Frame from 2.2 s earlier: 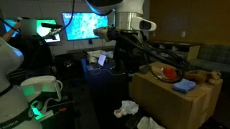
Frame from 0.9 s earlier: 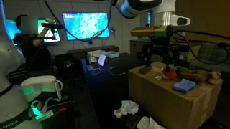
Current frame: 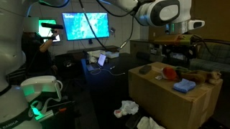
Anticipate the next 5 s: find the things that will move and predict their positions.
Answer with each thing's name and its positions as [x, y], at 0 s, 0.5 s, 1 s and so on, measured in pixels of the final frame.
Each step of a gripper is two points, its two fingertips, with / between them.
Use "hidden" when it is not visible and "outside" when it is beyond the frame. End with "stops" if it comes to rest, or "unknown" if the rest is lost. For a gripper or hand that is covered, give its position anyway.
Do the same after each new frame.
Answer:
brown plush animal: [200, 77] [200, 77] [200, 77] [200, 77] [200, 77] [201, 75] [206, 67] [212, 58] [213, 58] [204, 73] [188, 99]
gripper: [188, 65]/[170, 62] [202, 71]/[182, 68] [210, 78]/[190, 73] [215, 81]/[194, 76] [218, 85]/[197, 79] [206, 80]/[198, 78] [206, 65]/[204, 65] [221, 55]/[218, 55] [226, 56]/[221, 56] [212, 72]/[208, 71] [190, 98]/[187, 95]

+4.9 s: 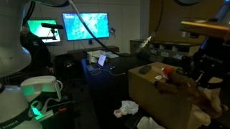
brown plush animal: [192, 95] [164, 122] hidden hidden hidden hidden hidden hidden hidden hidden hidden
gripper: [193, 94]/[190, 92] outside outside outside outside outside outside outside [160, 128]/[147, 117] outside/[150, 121] outside/[152, 126]

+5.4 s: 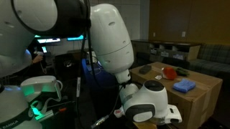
white towel: hidden hidden hidden hidden hidden [162, 128] [171, 121] [178, 103] [180, 87] [185, 77] [193, 72]
gripper: outside outside outside outside outside outside [177, 121]/[173, 118] [181, 97]/[177, 95] [181, 80]/[178, 79] [189, 71]/[185, 71] [198, 65]/[193, 65]

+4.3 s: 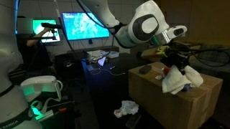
white towel: [181, 80] [189, 74] [196, 69] [194, 66] [181, 63] [176, 64] [176, 66] [179, 69] stops
gripper: [184, 74]/[180, 74] [195, 68]/[191, 68] [199, 64]/[195, 64] [197, 61]/[194, 62] [181, 57]/[178, 57] [176, 59]/[173, 59] [177, 61]/[172, 61] [184, 59]/[171, 58] [192, 64]/[176, 63] [193, 75]/[175, 72] [184, 83]/[167, 80]

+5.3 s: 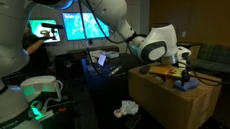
blue sponge: [186, 84] [185, 84] [185, 84] [185, 84] [186, 84] [187, 85] [187, 84] [184, 84] [181, 85] [177, 93] [162, 111]
gripper: [183, 85]/[166, 82] [184, 82]/[166, 80] [187, 80]/[169, 78] [193, 84]/[174, 82] [197, 88]/[178, 84] [196, 88]/[180, 85] [191, 88]/[185, 87] [187, 87]/[184, 87] [184, 89]/[181, 88] [182, 99]/[178, 97] [163, 120]/[160, 118]

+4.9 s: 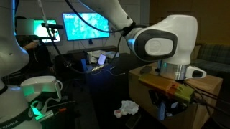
gripper: [165, 117]/[162, 116] outside/[156, 128] outside outside outside outside outside outside/[134, 128] outside/[129, 128] outside outside

